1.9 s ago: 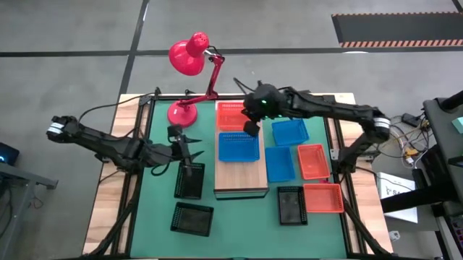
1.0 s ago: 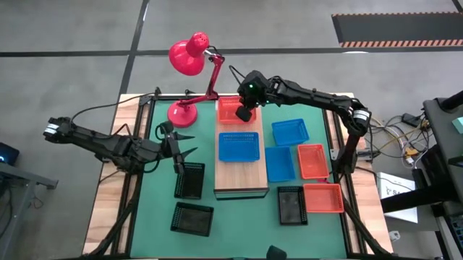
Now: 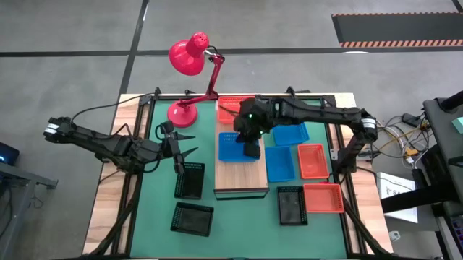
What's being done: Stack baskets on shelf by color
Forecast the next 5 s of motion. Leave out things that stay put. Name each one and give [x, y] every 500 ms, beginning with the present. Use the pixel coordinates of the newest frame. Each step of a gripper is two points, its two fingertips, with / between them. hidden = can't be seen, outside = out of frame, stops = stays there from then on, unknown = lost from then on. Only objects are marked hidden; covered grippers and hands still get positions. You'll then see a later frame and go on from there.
black plastic basket: [192, 219] [192, 219] [192, 219] [192, 219] [192, 219] [192, 219] [192, 219] [192, 219] [192, 219] [190, 224] [188, 228]
robot's left gripper: [195, 137]/[197, 146] [195, 138]/[197, 146] [195, 137]/[197, 146] [195, 138]/[197, 146] [195, 138]/[197, 147] [195, 138]/[198, 147] [186, 142]/[190, 147] [174, 167]/[179, 171] [174, 173]/[181, 179] [176, 177]/[178, 178] [178, 174]/[178, 174]
robot's right gripper: [237, 140]/[237, 140] [239, 137]/[239, 137] [238, 137]/[238, 137] [237, 133]/[237, 133] [235, 128]/[235, 128] [235, 146]/[235, 146] [249, 173]/[249, 173] [261, 171]/[261, 171] [265, 169]/[265, 169] stops

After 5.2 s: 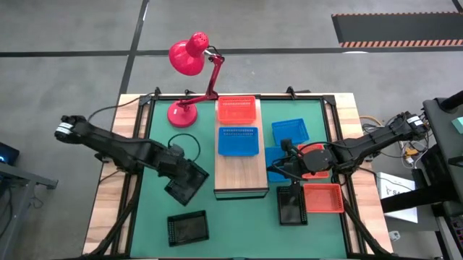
black plastic basket: [187, 183] [197, 183] [207, 182] [213, 177] [219, 172] [221, 172] [222, 173] [223, 173] [226, 173] [237, 173] [240, 173]
robot's left gripper: [178, 172]/[178, 172] [184, 167]/[184, 167] [206, 168]/[206, 168] [216, 157]/[216, 157] [218, 156]/[218, 156] [221, 158]/[221, 159] [216, 154]/[216, 158] [187, 165]/[187, 166] [202, 173]/[202, 174] [215, 172]/[215, 172] [215, 172]/[215, 172]

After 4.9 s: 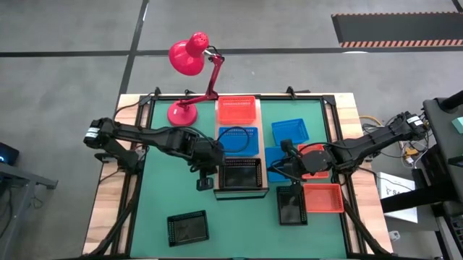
blue plastic basket: [290, 132] [290, 132] [290, 132] [290, 132] [290, 132] [290, 132] [292, 132] [295, 132] [297, 123] [289, 118] [269, 124]
robot's left gripper: [216, 172]/[216, 172] [217, 174]/[217, 174] [216, 179]/[215, 179] [210, 171]/[210, 171] [203, 165]/[203, 165] [194, 160]/[194, 161] [195, 161]/[194, 161] [195, 161]/[195, 161] stops
robot's right gripper: [267, 169]/[267, 169] [267, 169]/[267, 169] [270, 157]/[270, 157] [286, 143]/[286, 143] [295, 136]/[295, 136] [294, 142]/[295, 142] [294, 144]/[296, 137] [292, 142]/[293, 141] [294, 133]/[294, 132] [285, 129]/[285, 129] [268, 141]/[268, 140]

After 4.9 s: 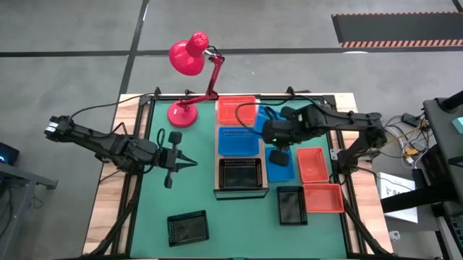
blue plastic basket: [273, 123] [251, 127] [245, 129] [241, 132] [239, 136] stops
robot's left gripper: [197, 163]/[197, 163] [198, 163]/[198, 164] [198, 164]/[198, 164] [198, 164]/[198, 164] [198, 164]/[198, 164] [198, 164]/[198, 164] [198, 164]/[198, 164] [201, 166]/[201, 166] [210, 177]/[210, 177] [185, 202]/[185, 202] [180, 220]/[180, 220]
robot's right gripper: [273, 139]/[273, 139] [253, 142]/[253, 142] [247, 143]/[247, 142] [243, 146]/[243, 146] [242, 147]/[242, 144] [243, 147]/[243, 142] [256, 143]/[256, 143] [256, 149]/[256, 149] [255, 157]/[255, 157] [260, 156]/[260, 156] [259, 158]/[259, 158]

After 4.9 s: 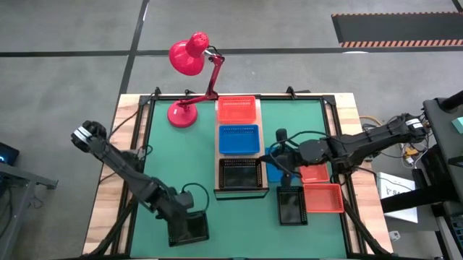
black plastic basket: [188, 228] [188, 228] [188, 228] [185, 224] [185, 215] [186, 205] [187, 196] stops
robot's left gripper: [182, 221]/[182, 221] [173, 222]/[174, 227] [175, 211]/[176, 220] [177, 211]/[176, 217] [173, 194]/[174, 195] [173, 190]/[173, 191] [177, 180]/[178, 187] [191, 164]/[192, 169] [184, 159]/[185, 163] stops
robot's right gripper: [259, 158]/[259, 158] [259, 158]/[259, 158] [259, 158]/[259, 158] [259, 158]/[259, 158] [258, 159]/[258, 158] [255, 166]/[254, 158] [242, 180]/[241, 170] [221, 191]/[219, 181] [206, 200]/[204, 191] [198, 213]/[196, 204] [196, 223]/[192, 215]

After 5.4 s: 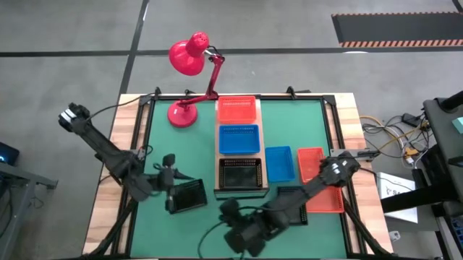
black plastic basket: [187, 196] [187, 196] [187, 196] [187, 196] [187, 195] [187, 195] [187, 192] [189, 190] [206, 182] [231, 170] [235, 168]
robot's left gripper: [193, 180]/[194, 184] [194, 208]/[194, 212] [185, 210]/[186, 217] [187, 201]/[188, 211] [188, 201]/[189, 209] [189, 208]/[189, 208] [187, 203]/[187, 203] [190, 203]/[190, 203] [207, 202]/[207, 202] [227, 184]/[227, 184] [233, 180]/[233, 180]
robot's right gripper: [232, 230]/[228, 225] [260, 229]/[259, 227] [264, 220]/[263, 218] [273, 210]/[272, 209] [274, 209]/[273, 208] [270, 207]/[269, 205] [263, 183]/[263, 182] [275, 160]/[275, 158] [275, 158]/[275, 157] [275, 154]/[275, 153] [276, 154]/[276, 152]

